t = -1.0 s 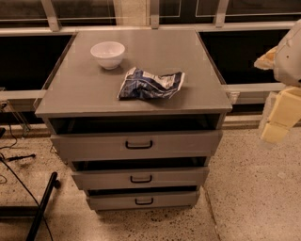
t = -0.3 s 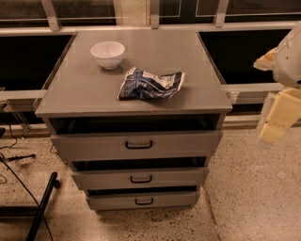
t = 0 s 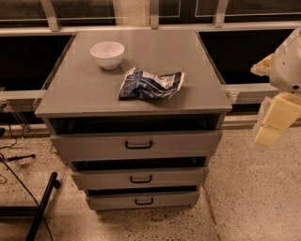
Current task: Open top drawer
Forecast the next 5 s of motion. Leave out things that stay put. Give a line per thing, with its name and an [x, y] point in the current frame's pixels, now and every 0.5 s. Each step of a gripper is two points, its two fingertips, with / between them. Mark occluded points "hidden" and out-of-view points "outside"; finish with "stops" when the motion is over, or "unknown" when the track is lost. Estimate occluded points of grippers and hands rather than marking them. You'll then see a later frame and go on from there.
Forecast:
robot gripper with yellow fingers: [251, 70]/[259, 148] [237, 89]/[241, 161] [219, 104]/[221, 170] [211, 108]/[211, 174] [206, 112]/[207, 178] [200, 118]/[200, 182] [193, 123]/[194, 185] [187, 126]/[187, 187] [179, 125]/[181, 186] [176, 125]/[177, 185] [172, 124]/[174, 182]

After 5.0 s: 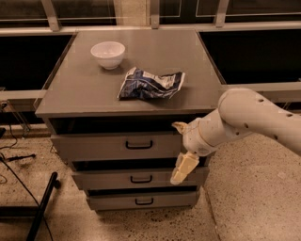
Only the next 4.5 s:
gray drawer with black handle: [136, 139] [136, 139] [136, 139] [136, 139] [136, 139] [136, 140] [136, 142] [136, 145] [136, 148] [136, 151]
robot gripper with yellow fingers: [172, 124]/[174, 182] [169, 123]/[171, 178] [165, 120]/[169, 173] [165, 122]/[169, 173] [168, 126]/[171, 176] [169, 127]/[173, 177] [172, 131]/[176, 180] [173, 136]/[179, 185] [173, 140]/[181, 190] [173, 146]/[183, 194]

